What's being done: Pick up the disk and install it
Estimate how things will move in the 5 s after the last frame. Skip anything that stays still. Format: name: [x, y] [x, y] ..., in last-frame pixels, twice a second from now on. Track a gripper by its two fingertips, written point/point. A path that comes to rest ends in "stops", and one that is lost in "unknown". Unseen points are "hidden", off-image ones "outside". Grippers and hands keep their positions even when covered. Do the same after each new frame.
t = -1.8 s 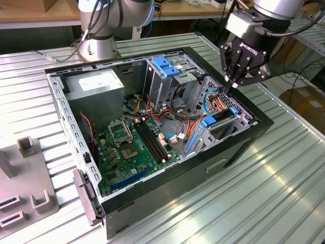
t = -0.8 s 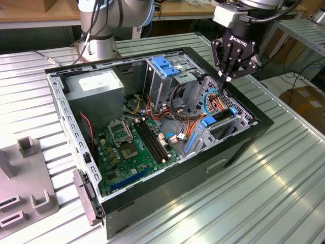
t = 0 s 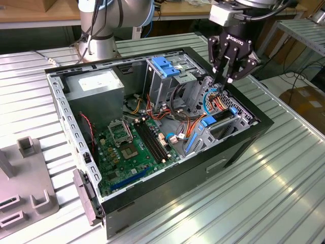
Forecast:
gripper: [217, 83]/[225, 88] [215, 84]/[222, 89] [217, 87]/[219, 88] [217, 88]/[219, 89] [219, 90]/[221, 91] [221, 95]/[223, 96] [219, 97]/[221, 98] [220, 100]/[222, 102] stops

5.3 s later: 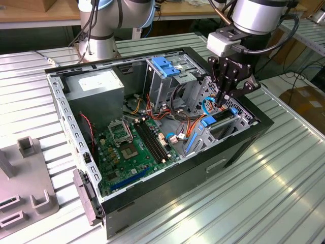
gripper: [220, 101]/[222, 102] [220, 101]/[222, 102] [220, 101]/[222, 102] [220, 101]/[221, 102] [222, 103]/[224, 105] [222, 105]/[224, 106] [223, 106]/[224, 108] stops

